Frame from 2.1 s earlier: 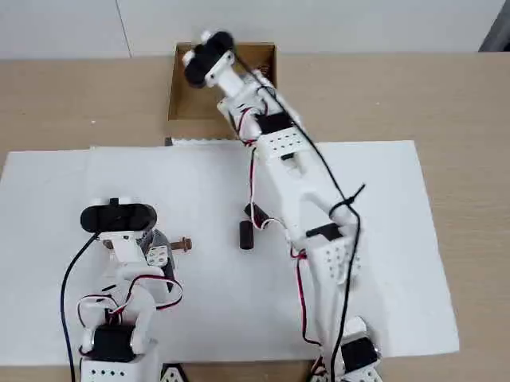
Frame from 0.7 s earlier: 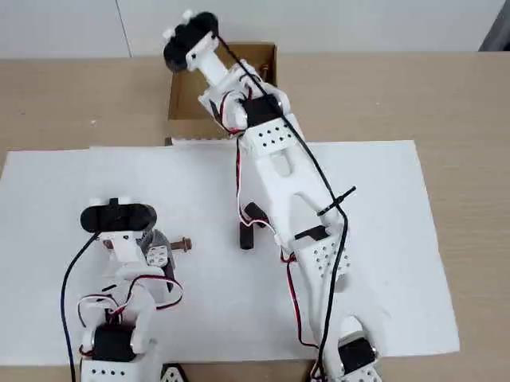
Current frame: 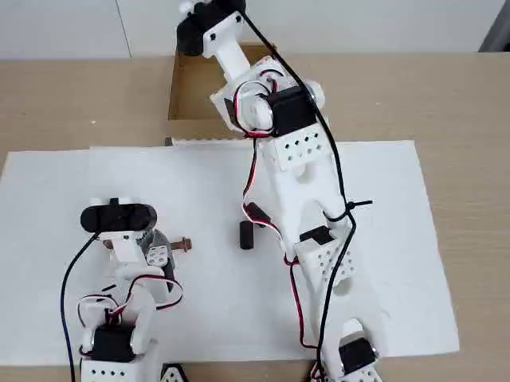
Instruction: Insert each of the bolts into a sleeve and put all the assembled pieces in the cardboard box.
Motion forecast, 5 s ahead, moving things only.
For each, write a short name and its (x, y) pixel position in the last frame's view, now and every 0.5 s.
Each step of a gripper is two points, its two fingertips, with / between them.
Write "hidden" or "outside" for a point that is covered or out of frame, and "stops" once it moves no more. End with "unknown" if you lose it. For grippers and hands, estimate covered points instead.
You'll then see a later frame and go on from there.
right gripper: (237, 92)/(261, 74) (241, 90)/(265, 72) (238, 92)/(263, 74) (246, 137)/(272, 124) (248, 195)/(274, 191) (246, 210)/(272, 206) (244, 214)/(269, 207) (243, 219)/(265, 206) (244, 219)/(263, 206) (246, 218)/(262, 206) (248, 217)/(261, 206)

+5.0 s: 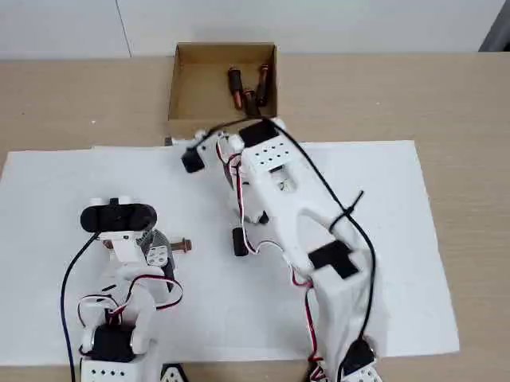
left gripper: (149, 231)/(155, 230) (147, 230)/(154, 229) (146, 228)/(152, 228) (136, 208)/(143, 209) (131, 196)/(138, 198) (142, 217)/(149, 224) (153, 225)/(159, 243) (158, 230)/(162, 253) (158, 231)/(163, 253) (160, 238)/(163, 258) (165, 240)/(167, 250)
right gripper: (248, 217)/(261, 206) (294, 222)/(308, 214) (340, 227)/(356, 222) (358, 237)/(375, 234) (373, 248)/(391, 244) (375, 254)/(393, 251) stops

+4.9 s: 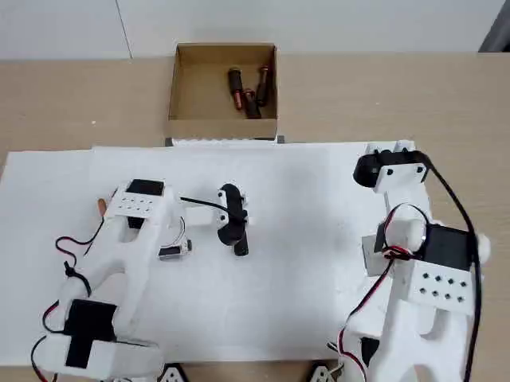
black sleeve: hidden hidden hidden (393, 240) (385, 236) (364, 228) (333, 217) (317, 213) hidden hidden hidden
rusty bolt: (164, 247) (165, 231) hidden (198, 204) hidden hidden (155, 215) (168, 215) (197, 207) (218, 212) (218, 212)
left gripper: (165, 244)/(167, 253) (166, 227)/(167, 236) (178, 214)/(183, 222) (194, 196)/(203, 204) (158, 203)/(170, 207) (145, 207)/(159, 209) (149, 209)/(162, 210) (158, 207)/(172, 203) (182, 198)/(197, 192) (203, 204)/(220, 198) (203, 203)/(220, 198)
right gripper: (379, 255)/(396, 252) (379, 255)/(396, 252) (380, 256)/(397, 254) (384, 247)/(402, 245) (375, 241)/(394, 238) (353, 230)/(373, 228) (322, 217)/(342, 215) (297, 212)/(316, 209) (255, 229)/(272, 220) (233, 241)/(249, 230) (230, 242)/(246, 231)

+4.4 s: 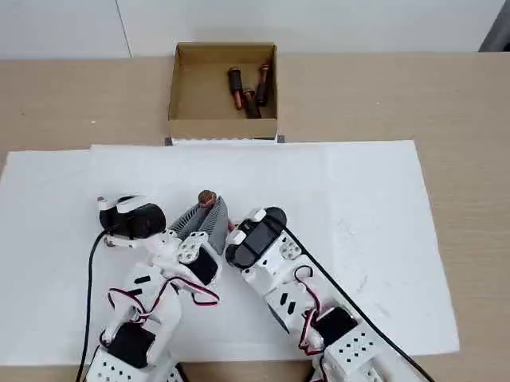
rusty bolt: (218, 213) (218, 212) (218, 212) (218, 212) (222, 213) (228, 222) (235, 236) (237, 239) (238, 239) (238, 235) (247, 221)
left gripper: (203, 204)/(220, 198) (203, 203)/(220, 198) (203, 203)/(220, 198) (202, 202)/(220, 197) (205, 204)/(223, 199) (212, 212)/(230, 208) (222, 226)/(239, 224) (223, 229)/(243, 231) (219, 226)/(246, 235) (209, 215)/(239, 223) (190, 211)/(216, 216)
right gripper: (233, 240)/(249, 229) (231, 242)/(247, 231) (228, 244)/(244, 232) (226, 245)/(241, 234) (229, 246)/(244, 235) (230, 247)/(246, 235) (230, 246)/(246, 234) (229, 246)/(245, 234) (229, 245)/(245, 233) (232, 245)/(248, 233) (241, 231)/(257, 220)

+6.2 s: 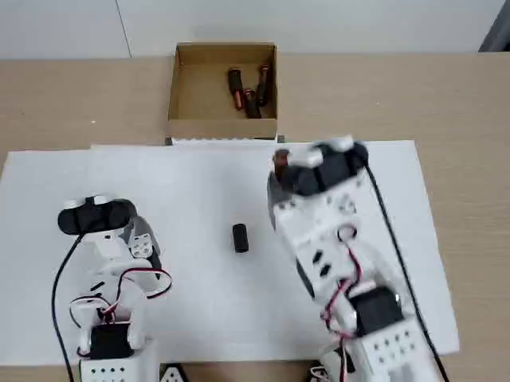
black sleeve: (283, 174) (268, 114) (236, 82) hidden (211, 119) (207, 121) stops
rusty bolt: (283, 170) hidden hidden hidden (213, 119) (210, 121) stops
right gripper: (273, 176)/(292, 169) (259, 117)/(277, 111) (231, 86)/(246, 79) (231, 89)/(247, 77) (234, 97)/(256, 80) (246, 106)/(270, 92) (262, 147)/(288, 139) (255, 197)/(280, 195) (231, 235)/(256, 232) (226, 242)/(252, 239) (227, 244)/(250, 240)

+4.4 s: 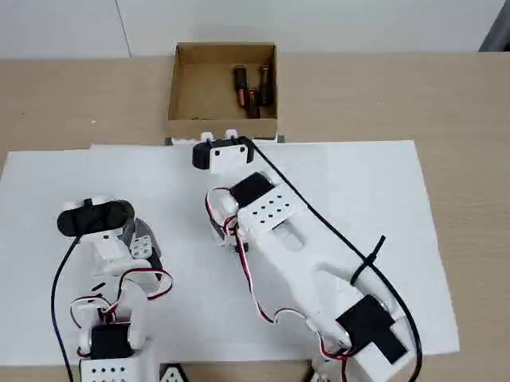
black sleeve: (240, 238) (240, 238) (239, 237) hidden (313, 206) (358, 237) (359, 240) (363, 241) (369, 241) stops
left gripper: (131, 219)/(138, 218) (131, 219)/(138, 218) (131, 219)/(138, 218) (131, 219)/(138, 218) (129, 219)/(136, 218) (121, 214)/(128, 213) (109, 193)/(116, 191) (96, 189)/(106, 187) (86, 209)/(104, 204) (86, 212)/(106, 207) (87, 212)/(109, 208)
right gripper: (226, 242)/(252, 239) (226, 244)/(251, 240) (231, 241)/(247, 239) (244, 221)/(261, 219) (303, 211)/(322, 212) (348, 242)/(367, 244) (348, 244)/(368, 247) (352, 244)/(372, 249) (358, 244)/(377, 250) stops

